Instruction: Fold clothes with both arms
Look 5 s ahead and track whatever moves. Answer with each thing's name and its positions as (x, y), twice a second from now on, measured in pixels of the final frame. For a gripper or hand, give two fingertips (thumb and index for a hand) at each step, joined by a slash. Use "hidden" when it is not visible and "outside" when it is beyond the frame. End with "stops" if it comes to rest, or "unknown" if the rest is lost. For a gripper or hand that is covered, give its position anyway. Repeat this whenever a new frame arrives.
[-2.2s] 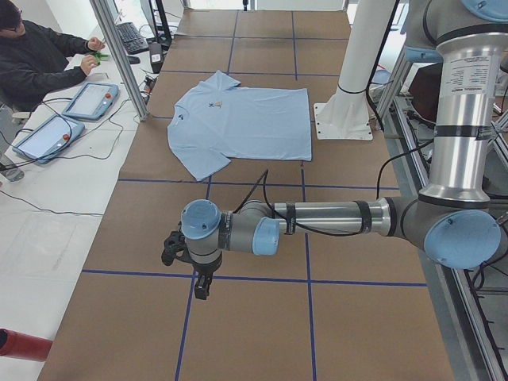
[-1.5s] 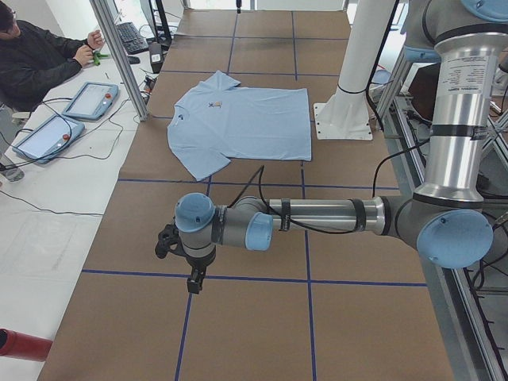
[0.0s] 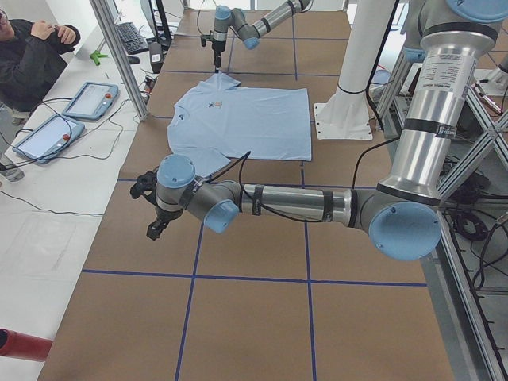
hand on the left: (52, 26)/(56, 29) (69, 27)/(75, 31) (86, 29)/(93, 34) (102, 47)/(109, 51) (111, 57)/(118, 60) (108, 58)/(114, 61) (98, 61)/(103, 65) (81, 67)/(85, 71) (63, 73)/(67, 77) stops
hand on the right: (61, 29)/(58, 36) (79, 36)/(80, 42) (95, 43)/(101, 47) (103, 42)/(108, 45) (108, 41)/(113, 44) (107, 42)/(112, 45) (104, 43)/(109, 46) (99, 46)/(104, 47) (93, 49)/(99, 48) (90, 49)/(95, 47) (86, 47)/(92, 44)
robot's left gripper: (157, 235)/(175, 214) (157, 234)/(175, 213) (157, 234)/(175, 213) (161, 231)/(179, 210) (162, 230)/(180, 209) (161, 229)/(179, 208) (159, 226)/(177, 206) (156, 210)/(170, 188) (175, 185)/(181, 165) (192, 178)/(193, 159) (193, 182)/(193, 165)
robot's right gripper: (217, 73)/(215, 66) (219, 76)/(218, 69) (218, 75)/(218, 73) (216, 74)/(216, 73) (217, 82)/(217, 82) (201, 97)/(201, 97) (196, 103)/(197, 99) (199, 99)/(201, 90) (208, 77)/(211, 68) (212, 63)/(214, 54) (212, 62)/(215, 54)

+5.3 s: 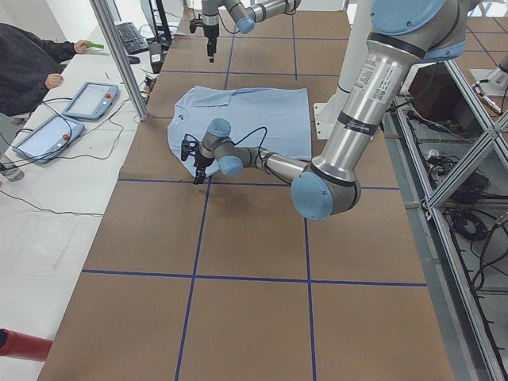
green-handled grabber stick: (93, 47) (93, 46) (93, 46) (87, 46) (83, 40) (81, 37) (80, 35) (80, 34) (82, 35) stops
hand on the right: (84, 46)/(89, 43) (85, 46)/(89, 43) (85, 47)/(89, 43) (79, 47)/(83, 43) (78, 42)/(82, 38) (77, 38)/(80, 34) (77, 36)/(79, 30) stops
robot's left gripper: (195, 183)/(196, 167) (196, 183)/(197, 169) (197, 184)/(198, 173) (198, 183)/(198, 174) (199, 173)/(199, 173) (200, 149)/(200, 149) (200, 125)/(200, 125) (205, 131)/(204, 122) (212, 132)/(212, 117) (229, 144)/(231, 128) (242, 152)/(245, 135)
robot's right gripper: (212, 62)/(215, 54) (212, 62)/(215, 54) (212, 63)/(215, 54) (212, 63)/(215, 54) (212, 62)/(215, 54) (213, 62)/(215, 53) (213, 62)/(215, 53) (214, 63)/(216, 54) (220, 65)/(223, 56) (248, 73)/(250, 64) (278, 85)/(280, 78)

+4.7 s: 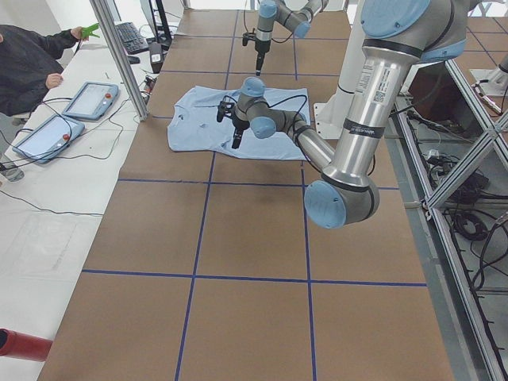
hand on the right: (81, 34)/(84, 29) (79, 34)/(82, 29) (77, 33)/(80, 29) (76, 31)/(78, 26) (74, 30)/(75, 26) (73, 30)/(75, 25) (75, 30)/(77, 25) (77, 30)/(80, 26) (81, 30)/(84, 26) (83, 31)/(86, 27) (83, 33)/(87, 29)
robot's right gripper: (259, 76)/(261, 68) (285, 89)/(287, 82) (293, 95)/(295, 86) (296, 94)/(297, 85) (297, 94)/(298, 87) (298, 91)/(298, 91) (299, 91)/(299, 91) (300, 94)/(301, 88) (301, 95)/(302, 85) (302, 95)/(303, 86) (303, 94)/(303, 91)

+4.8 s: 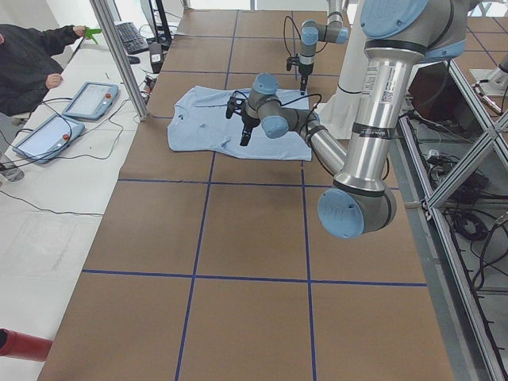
hand on the right: (83, 33)/(87, 29) (82, 34)/(86, 30) (83, 36)/(87, 32) (85, 38)/(90, 35) (86, 40)/(92, 36) stops
robot's left gripper: (242, 145)/(246, 128) (242, 146)/(246, 129) (243, 145)/(246, 128) (275, 146)/(272, 129) (307, 152)/(300, 138) (311, 159)/(304, 145) (311, 161)/(304, 148) (311, 162)/(305, 150) (310, 160)/(306, 153) stops
robot's right gripper: (302, 95)/(303, 89) (303, 93)/(304, 93) (303, 92)/(303, 92) (298, 88)/(298, 88) (295, 88)/(295, 88) stops

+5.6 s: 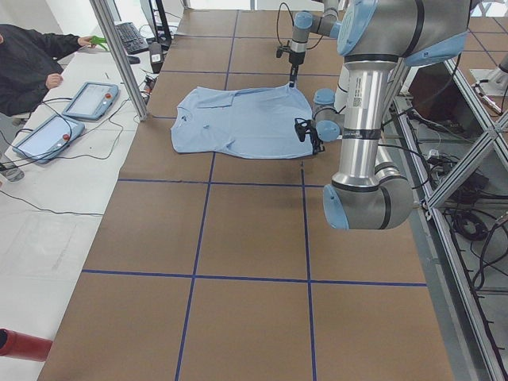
light blue t-shirt: (245, 121) (253, 120) (261, 119) (268, 118) (266, 119) (254, 122) (245, 124) (237, 125) stops
green-handled grabber stick: (94, 44) (94, 43) (94, 43) (94, 43) (94, 43) (94, 43) (89, 41) (77, 36) (70, 33) (63, 29) (56, 26)
hand on the right: (88, 42)/(94, 38) (88, 41)/(94, 37) (88, 40)/(94, 36) (88, 39)/(94, 35) (88, 39)/(94, 35) (89, 38)/(94, 35) (84, 37)/(89, 33) (75, 36)/(77, 31) (65, 29)/(68, 24) (55, 21)/(58, 16) (45, 13)/(49, 9)
robot's left gripper: (315, 153)/(314, 153) (316, 143)/(316, 143) (328, 133)/(328, 133) (341, 122)/(341, 122) (333, 121)/(333, 121) (304, 120)/(304, 120) (274, 124)/(274, 124) (248, 134)/(248, 134) (231, 145)/(231, 145) (219, 152)/(219, 152) (212, 155)/(212, 155)
robot's right gripper: (291, 87)/(291, 87) (291, 84)/(291, 83) (303, 74)/(303, 74) (318, 64)/(318, 64) (308, 65)/(308, 64) (276, 67)/(276, 67) (241, 66)/(241, 65) (220, 71)/(220, 71) (208, 80)/(208, 80) (206, 84)/(206, 84) (204, 85)/(204, 84)

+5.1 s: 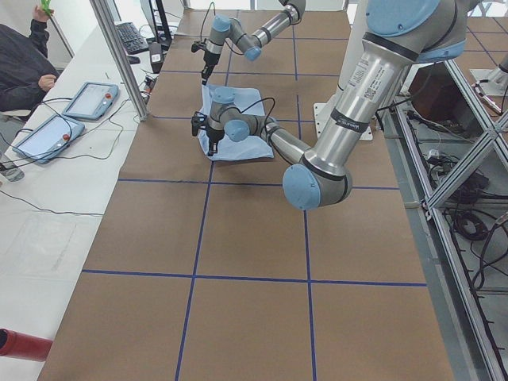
light blue t-shirt: (235, 125) (235, 125) (234, 125) (234, 126) (234, 127) (234, 128) (234, 128) (234, 128) (245, 119) (257, 110) (269, 100)
green-handled grabber stick: (56, 25) (49, 29) (42, 33) stops
hand on the left: (53, 76)/(57, 79) (43, 82)/(47, 85) (33, 87)/(37, 90) stops
hand on the right: (44, 12)/(48, 8) (34, 11)/(37, 7) (23, 10)/(27, 6) (23, 10)/(27, 6) (25, 10)/(29, 6) (26, 10)/(30, 6) (27, 11)/(31, 6) stops
robot's left gripper: (211, 155)/(211, 155) (209, 156)/(208, 156) (208, 153)/(208, 152) (208, 156)/(208, 146) (209, 153)/(209, 138) (210, 148)/(209, 133) stops
robot's right gripper: (204, 85)/(204, 84) (203, 85)/(203, 85) (204, 87)/(204, 87) (204, 89)/(207, 86) (216, 85)/(221, 80) (245, 88)/(247, 82) (251, 94)/(253, 88) (252, 94)/(253, 92) (254, 89)/(254, 89) (269, 75)/(269, 75) (303, 75)/(303, 75)

